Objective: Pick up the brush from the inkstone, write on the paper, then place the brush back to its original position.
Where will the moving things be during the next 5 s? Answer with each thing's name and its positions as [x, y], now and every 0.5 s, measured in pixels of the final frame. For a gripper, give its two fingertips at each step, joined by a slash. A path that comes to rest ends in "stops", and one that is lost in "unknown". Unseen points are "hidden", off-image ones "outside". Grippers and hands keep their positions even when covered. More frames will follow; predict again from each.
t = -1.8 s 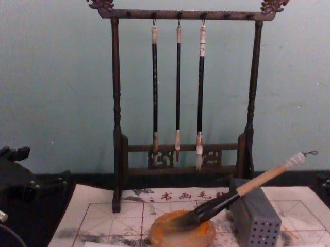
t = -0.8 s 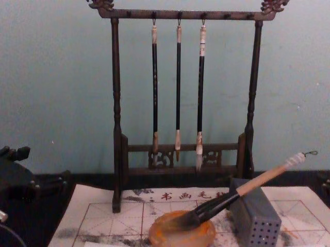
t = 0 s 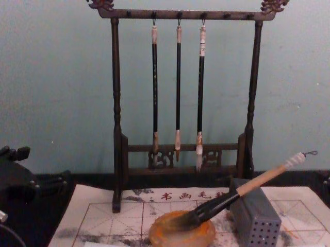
robot's right gripper: [322, 173]/outside [312, 166]/outside [297, 159]/[329, 165] [288, 153]/[311, 173] [279, 148]/[296, 174] [270, 148]/[285, 175] [268, 150]/[283, 176] [269, 150]/[283, 176] [269, 150]/[283, 177] [269, 152]/[282, 175] [273, 158]/[279, 169]

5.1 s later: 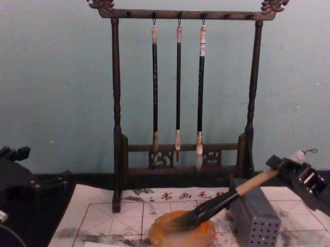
large calligraphy brush with wooden handle: [231, 195] [231, 194] [233, 188] [241, 176] [263, 181] [285, 187] [298, 193] [305, 200] [312, 207] [313, 211] [314, 216]
robot's right gripper: [273, 159]/[279, 168] [275, 162]/[278, 167] [278, 157]/[280, 163] [289, 138]/[290, 144] [311, 119]/[312, 125] outside outside outside outside outside outside

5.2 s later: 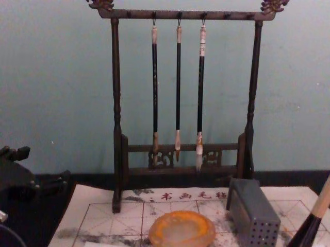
large calligraphy brush with wooden handle: [315, 217] [321, 217] [327, 217] [329, 214] [327, 198] [312, 175] [270, 157] [246, 159] [233, 173] [231, 180] [229, 187]
robot's right gripper: outside outside outside outside outside outside [314, 99]/[317, 102] [287, 114]/[290, 118] [274, 135]/[277, 140] [270, 150]/[273, 155] [270, 156]/[272, 161]

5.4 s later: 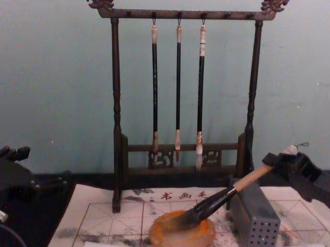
robot's right gripper: [270, 158]/[272, 163] [270, 158]/[273, 163] [268, 155]/[273, 165] [264, 149]/[275, 171] [263, 145]/[278, 173] [270, 149]/[290, 169] [290, 170]/[323, 175] [291, 183]/[328, 182] stops

